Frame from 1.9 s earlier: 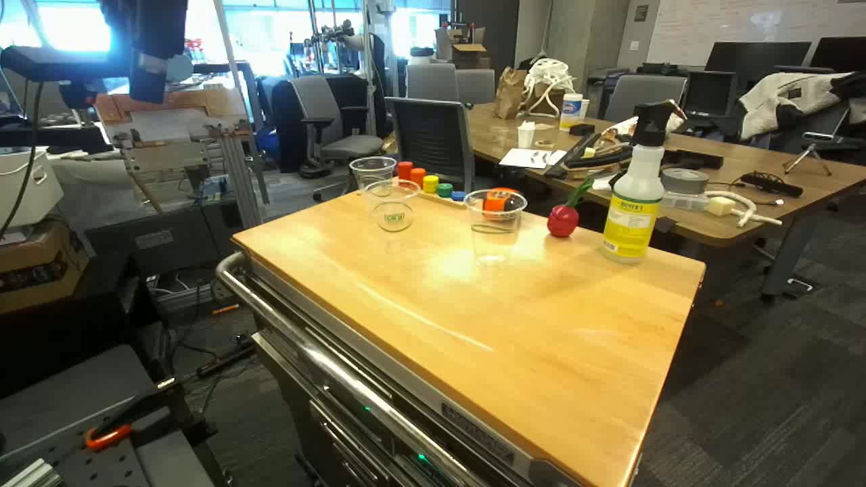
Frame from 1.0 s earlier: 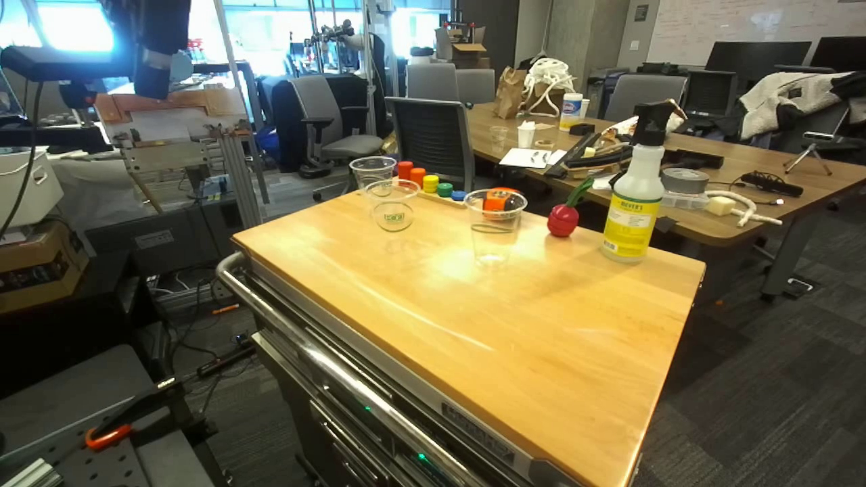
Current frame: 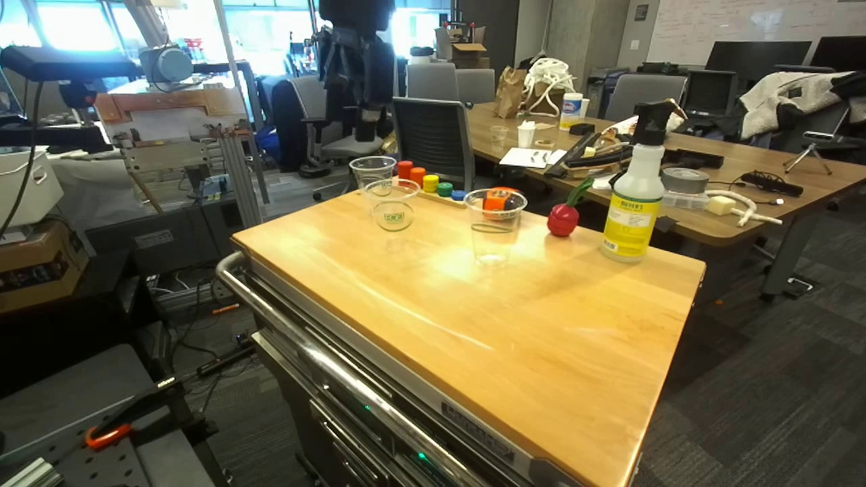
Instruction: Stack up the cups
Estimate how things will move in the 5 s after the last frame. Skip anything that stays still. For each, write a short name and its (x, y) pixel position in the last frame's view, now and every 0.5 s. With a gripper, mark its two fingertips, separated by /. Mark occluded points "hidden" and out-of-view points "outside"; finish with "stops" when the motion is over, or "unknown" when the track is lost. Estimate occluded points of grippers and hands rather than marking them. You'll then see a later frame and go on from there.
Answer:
clear plastic cup with green logo: (394, 215) (394, 215) (394, 215) (394, 215) (396, 208) (406, 181) (465, 111) (485, 142) (488, 172) (487, 193) (489, 208)
gripper: (363, 142)/(333, 124) (402, 181)/(374, 166) (408, 211)/(381, 198) (409, 223)/(399, 217) (406, 214)/(404, 213) (413, 188)/(412, 187) (476, 112)/(475, 111) (502, 137)/(501, 136) (495, 169)/(495, 168) (491, 194)/(491, 193) (495, 196)/(493, 190)

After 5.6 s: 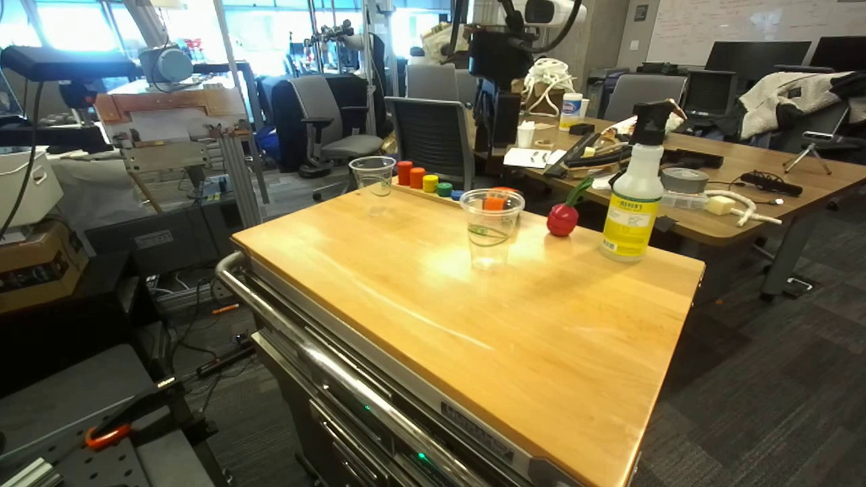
clear plastic cup with green logo: (375, 185) (375, 185) (375, 185) (375, 185) (375, 186) (377, 186) (397, 172) (434, 137) (476, 81) (477, 116) (470, 152)
gripper: (495, 174)/(482, 156) (427, 143)/(410, 130) (376, 150)/(353, 138) (376, 170)/(352, 159) (389, 184)/(369, 173) (386, 186)/(379, 182) (395, 177)/(394, 176) (440, 128)/(439, 126) (492, 53)/(491, 52) (463, 98)/(463, 96) (476, 161)/(476, 160)

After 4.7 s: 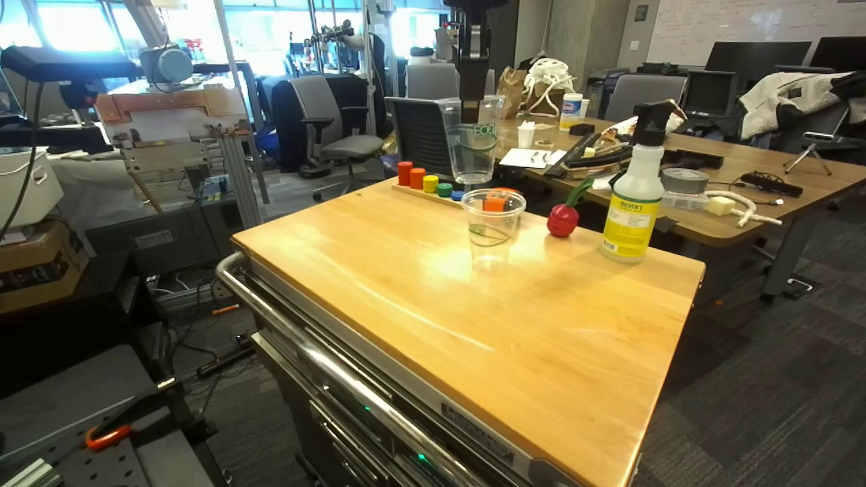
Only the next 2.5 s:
clear plastic cup with green logo: (492, 226) (480, 225) (468, 225) (460, 226) stops
clear plastic cup with green logo: (472, 139) (468, 159) (464, 179) (460, 200) (456, 223) (456, 223)
clear plastic cup with green logo: (492, 230) (480, 229) (468, 229) (460, 230) stops
gripper: (470, 125)/(470, 124) (475, 166)/(475, 165) (469, 171)/(469, 169) (451, 201)/(451, 197) (455, 198)/(456, 176) (430, 153)/(422, 129)

